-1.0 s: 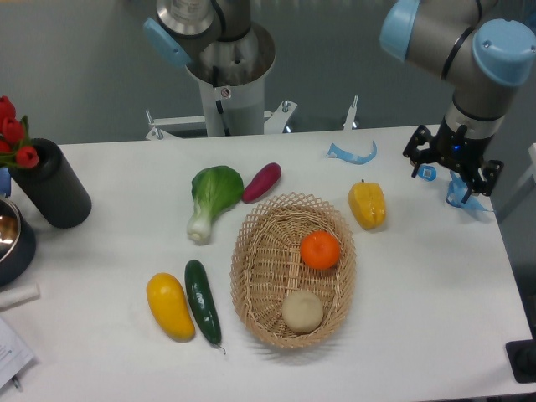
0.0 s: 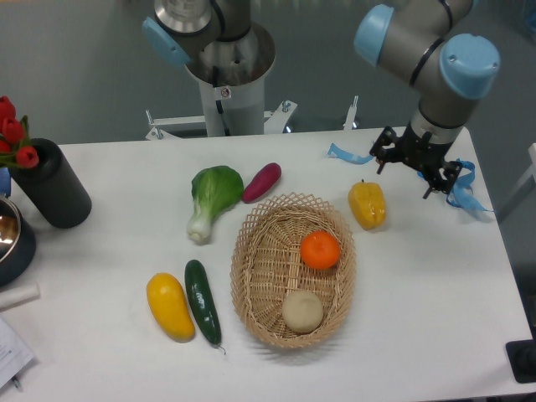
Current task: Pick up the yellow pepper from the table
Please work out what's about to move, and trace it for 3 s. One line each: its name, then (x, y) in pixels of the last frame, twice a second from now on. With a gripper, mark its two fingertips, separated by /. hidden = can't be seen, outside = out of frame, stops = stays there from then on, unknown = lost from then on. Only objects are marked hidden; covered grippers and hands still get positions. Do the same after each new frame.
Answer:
yellow bell pepper: (367, 204) (367, 204) (367, 204) (367, 204) (368, 203) (379, 202) (399, 203)
gripper: (423, 194)/(380, 171) (409, 199)/(365, 187) (404, 214)/(360, 207) (393, 217)/(351, 213) (387, 217)/(354, 213) (376, 214)/(371, 214) (402, 214)/(397, 214)

